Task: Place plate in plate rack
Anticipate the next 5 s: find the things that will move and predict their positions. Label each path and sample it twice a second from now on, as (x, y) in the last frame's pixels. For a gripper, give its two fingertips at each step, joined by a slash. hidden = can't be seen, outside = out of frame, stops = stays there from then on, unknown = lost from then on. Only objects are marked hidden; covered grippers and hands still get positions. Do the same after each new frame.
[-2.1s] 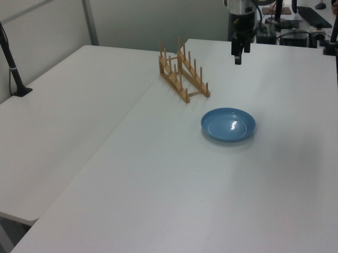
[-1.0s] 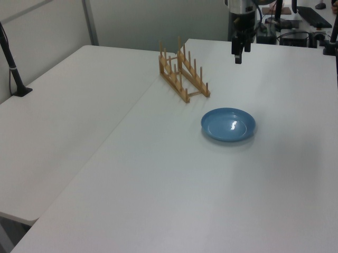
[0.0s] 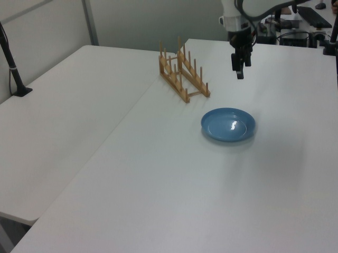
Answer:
blue plate: (228, 125) (228, 125) (228, 125) (228, 125) (228, 125) (228, 125) (224, 126) (217, 104) (202, 75) (188, 44) (184, 28)
gripper: (248, 68)/(241, 79) (245, 78)/(241, 88) (239, 96)/(237, 102) (234, 102)/(232, 108) (230, 110)/(229, 113) (229, 112)/(228, 114) (227, 113)/(227, 114) (219, 86)/(219, 87) (209, 58)/(209, 59) (198, 22)/(197, 23) (196, 13)/(196, 14)

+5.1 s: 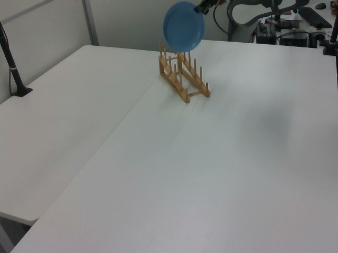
blue plate: (184, 27) (185, 19) (181, 23) (179, 28) (178, 37) (177, 46) (177, 49) stops
gripper: (197, 10)/(197, 11) (199, 2)/(198, 3) (196, 6)/(195, 7) (193, 11)/(192, 12) (191, 21)/(190, 22) (190, 28)/(189, 31) (193, 21)/(185, 35) (185, 22)/(173, 31) (199, 63)/(186, 70) (237, 77)/(227, 88) (244, 66)/(234, 77)

